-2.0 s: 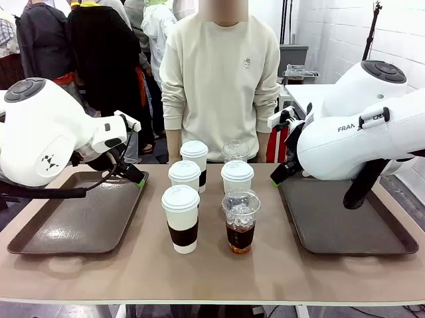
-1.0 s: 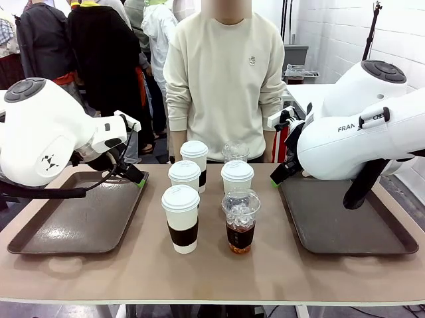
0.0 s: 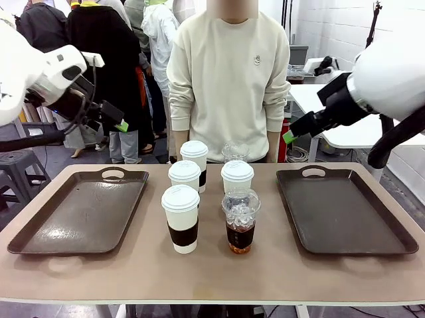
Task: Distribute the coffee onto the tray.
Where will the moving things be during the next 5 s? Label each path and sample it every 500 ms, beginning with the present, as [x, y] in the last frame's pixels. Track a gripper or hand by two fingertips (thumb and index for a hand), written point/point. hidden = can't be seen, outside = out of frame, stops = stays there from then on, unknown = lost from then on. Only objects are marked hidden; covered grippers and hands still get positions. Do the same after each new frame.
white paper cup with black sleeve: [195, 166] [195, 166] [195, 166] [195, 166] [195, 166] [193, 161] [175, 151] [133, 144] [118, 160] [112, 167] [112, 167]
hand on the left: [187, 171]/[185, 180] [187, 171]/[185, 180] [189, 166]/[185, 176] [193, 146]/[184, 156] [201, 138]/[184, 147] [209, 139]/[188, 143] [187, 129]/[166, 134] [147, 125]/[119, 124] [131, 143]/[103, 142] [149, 138]/[123, 139] [174, 135]/[154, 137]
robot's left gripper: [124, 128]/[98, 128] [119, 131]/[95, 138] [119, 138]/[96, 148] stops
robot's right gripper: [311, 134]/[287, 138] [318, 132]/[297, 129] [318, 137]/[299, 130] [319, 138]/[300, 131] [320, 139]/[300, 132] [310, 133]/[296, 135] [303, 151]/[303, 162] [305, 154]/[306, 167] [302, 155]/[304, 171] [290, 172]/[293, 191] [288, 181]/[291, 200]

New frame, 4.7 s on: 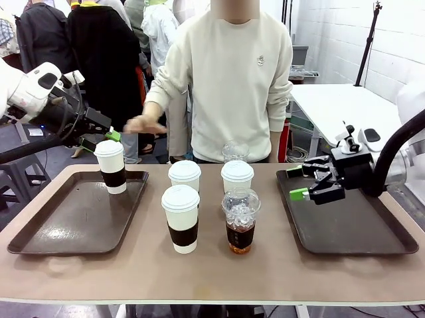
white paper cup with black sleeve: [182, 218] [182, 218] [182, 218] [182, 218] [182, 218] [182, 218] [182, 218] [183, 210] [178, 155] [155, 130] [123, 145]
hand on the left: [165, 131]/[141, 131] [180, 138]/[163, 140] [195, 146]/[184, 150] [205, 154]/[199, 159] [195, 152]/[189, 157] [193, 144]/[181, 153] [199, 184]/[175, 201] [200, 181]/[179, 200] [189, 120]/[173, 132] [164, 96]/[147, 101] [133, 117]/[113, 120]
robot's right gripper: [288, 177]/[290, 196] [288, 180]/[291, 199] [285, 182]/[287, 202] [269, 198]/[271, 220] [266, 210]/[269, 232] [260, 216]/[263, 240] [259, 216]/[262, 239] [257, 214]/[259, 237] [252, 219]/[254, 241] [243, 217]/[245, 239] [238, 217]/[239, 238]

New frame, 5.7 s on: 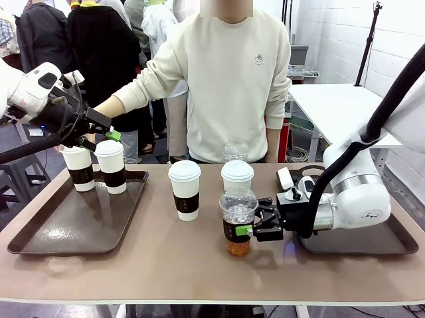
white paper cup with black sleeve: [186, 189] [186, 189] [186, 189] [186, 189] [186, 189] [186, 189] [186, 189] [186, 189] [186, 189] [181, 174] [168, 150]
clear iced coffee cup: [238, 220] [265, 198] [302, 176] [313, 170] [318, 167] [328, 176] [339, 194] [336, 206] stops
hand on the left: [91, 146]/[65, 147] [98, 123]/[75, 119] [192, 136]/[183, 138] [209, 143]/[203, 150] [201, 147]/[195, 157] [203, 150]/[199, 160] [194, 140]/[190, 145] [193, 134]/[188, 139] [205, 155]/[188, 165] [199, 148]/[182, 159] [182, 126]/[167, 136]
robot's right gripper: [235, 214]/[236, 230] [261, 191]/[264, 206] [298, 169]/[300, 183] [317, 159]/[317, 172] [316, 163]/[316, 175] [325, 172]/[326, 184] [336, 189]/[340, 202] [329, 201]/[335, 217] [329, 203]/[337, 223] [341, 205]/[350, 224] [359, 199]/[366, 216]

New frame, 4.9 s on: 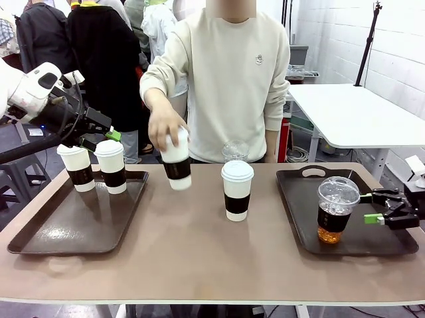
white paper cup with black sleeve: [175, 158] [127, 133] [79, 144] [60, 171] [57, 187] stops
hand on the left: [189, 135]/[176, 146] [142, 113]/[119, 116] [92, 126]/[64, 127] [75, 154]/[42, 158] [81, 161]/[49, 163] [105, 139]/[84, 139] [172, 146]/[162, 149] [196, 154]/[190, 158] [189, 150]/[184, 154] [181, 137]/[175, 142] [198, 138]/[192, 144]
hand on the right: [265, 168]/[268, 177] [265, 168]/[267, 177] [263, 166]/[266, 176] [261, 165]/[264, 174] [262, 164]/[265, 173] [268, 165]/[270, 174] [272, 166]/[275, 175] [271, 166]/[273, 175] [266, 165]/[269, 174] [260, 163]/[264, 172] [258, 162]/[262, 170]
robot's right gripper: [357, 201]/[364, 218] [359, 200]/[366, 216] [364, 189]/[369, 204] [369, 142]/[371, 153] [328, 124]/[330, 135] [324, 123]/[326, 134] [325, 123]/[327, 134] [325, 123]/[327, 134] [322, 124]/[324, 135] [307, 128]/[311, 139] [294, 133]/[299, 145]

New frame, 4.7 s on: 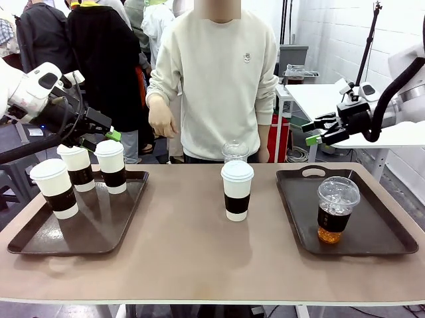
white paper cup with black sleeve: [237, 189] [237, 189] [237, 189] [233, 180] [209, 157] [141, 147] [121, 158] [101, 179] [97, 187] stops
hand on the left: [177, 132]/[172, 137] [208, 146]/[200, 152] [233, 168]/[222, 175] [243, 167]/[230, 176] [218, 136]/[205, 147] [153, 119]/[139, 131] [135, 137]/[114, 142] [115, 162]/[90, 170] [120, 167]/[82, 177] [151, 158]/[127, 165] [183, 149]/[173, 153]
hand on the right: [258, 162]/[262, 171] [259, 162]/[262, 170] [259, 162]/[262, 170] [260, 162]/[263, 170] [262, 162]/[264, 171] [263, 163]/[266, 172] [262, 163]/[264, 172] [260, 162]/[263, 171] [263, 162]/[266, 171] [267, 164]/[269, 173] [270, 166]/[273, 175]
robot's right gripper: [302, 131]/[306, 142] [289, 135]/[294, 146] [275, 144]/[282, 155] [295, 133]/[301, 143] [296, 133]/[301, 143] [296, 133]/[301, 143] [284, 136]/[290, 146] [269, 144]/[273, 154] [267, 146]/[271, 156] [267, 147]/[270, 158] [262, 155]/[263, 165]

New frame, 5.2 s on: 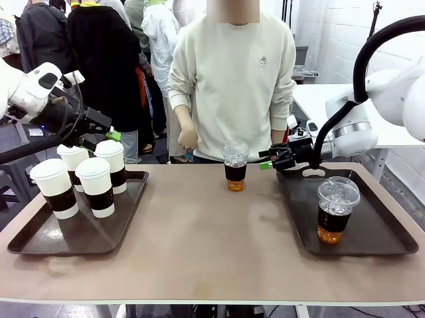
clear iced coffee cup: [235, 165] [235, 165] [235, 165] [235, 165] [235, 165] [235, 165] [235, 165] [234, 165] [236, 164] [253, 138] [288, 136]
hand on the right: [272, 167]/[274, 176] [266, 159]/[266, 168] outside outside outside outside outside outside outside outside outside
robot's right gripper: [260, 155]/[261, 165] [259, 155]/[260, 166] [256, 157]/[257, 167] [249, 160]/[250, 171] [247, 159]/[248, 170] [240, 160]/[242, 171] [234, 161]/[236, 171] [231, 164]/[233, 171] [231, 163]/[233, 169] [247, 139]/[249, 144] [280, 137]/[285, 142]

